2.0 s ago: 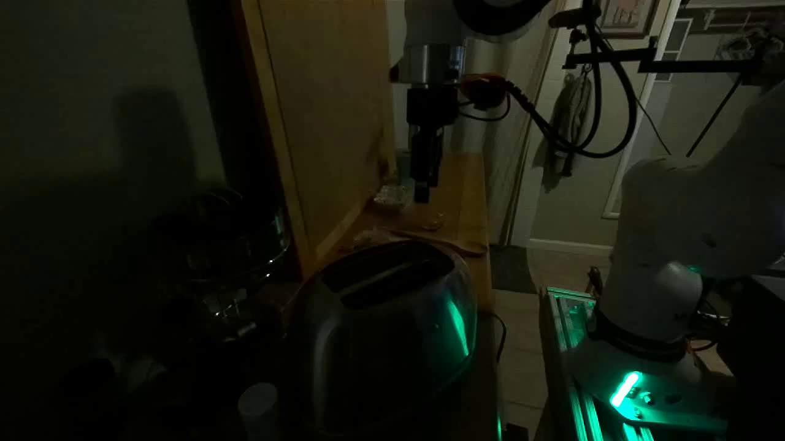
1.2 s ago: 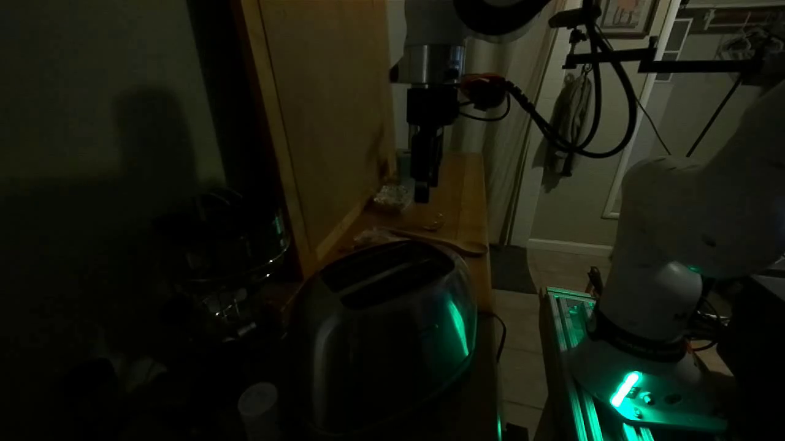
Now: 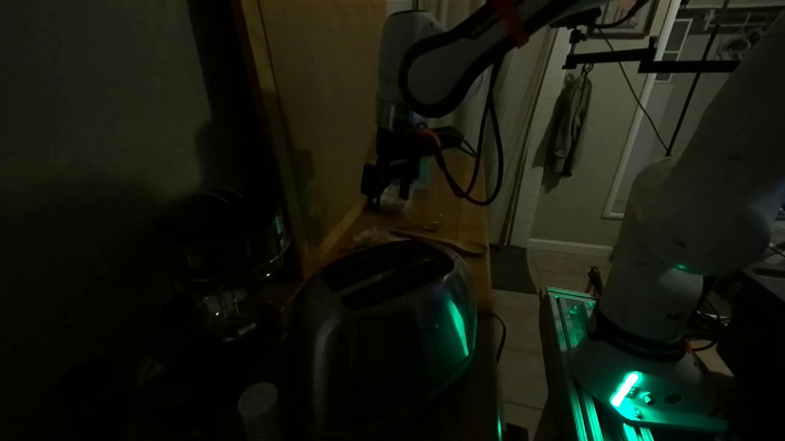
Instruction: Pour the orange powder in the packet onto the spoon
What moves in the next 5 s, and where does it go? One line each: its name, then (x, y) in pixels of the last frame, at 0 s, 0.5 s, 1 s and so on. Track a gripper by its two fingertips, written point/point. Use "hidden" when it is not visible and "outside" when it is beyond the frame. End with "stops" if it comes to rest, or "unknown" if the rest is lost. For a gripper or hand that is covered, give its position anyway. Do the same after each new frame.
gripper: (402, 198)/(375, 210) (406, 209)/(380, 221) (394, 220)/(371, 231) (388, 229)/(371, 238) (382, 236)/(377, 239) (380, 236)/(379, 237) (377, 222)/(376, 222) (383, 218)/(373, 220) (392, 228)/(371, 235) (389, 239)/(380, 243) (388, 239)/(385, 241)

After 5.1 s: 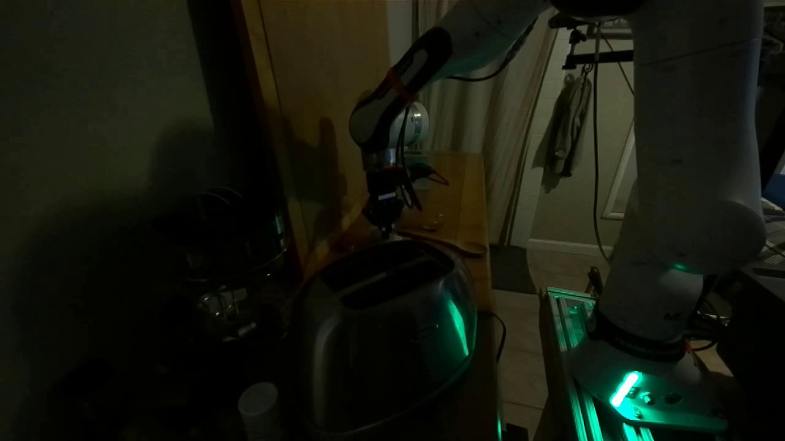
clear plastic packet: (388, 238) (394, 223) (391, 219) (389, 217) (393, 217) (397, 218) (399, 222) (401, 226) (395, 232) (390, 238) (391, 237)
gripper: (389, 238)/(387, 239) (391, 221)/(389, 221) (389, 219)/(387, 219) (386, 215)/(384, 216) (388, 212)/(386, 212) (395, 214)/(392, 215) (399, 218)/(396, 218) (400, 224)/(397, 224) (388, 229)/(385, 229) stops

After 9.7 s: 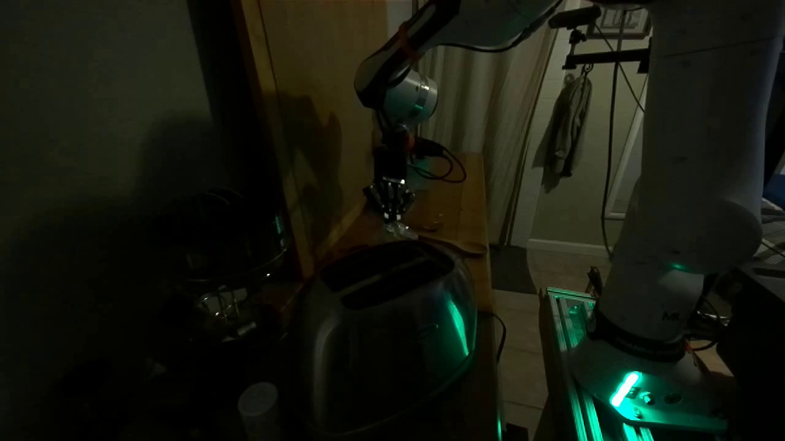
clear plastic packet: (396, 230) (392, 229) (394, 228) (394, 228) (392, 226) (390, 224) (391, 221) (392, 221) (391, 217) (388, 214) (381, 216)
gripper: (394, 232)/(391, 232) (390, 230)/(387, 229) (392, 230)/(389, 229) (392, 228)/(390, 228) (389, 226)/(387, 226) (388, 225)/(385, 224) (389, 220)/(387, 220) (390, 220)/(387, 220) (389, 216)/(386, 216) (387, 208)/(385, 208) (378, 209)/(375, 209)

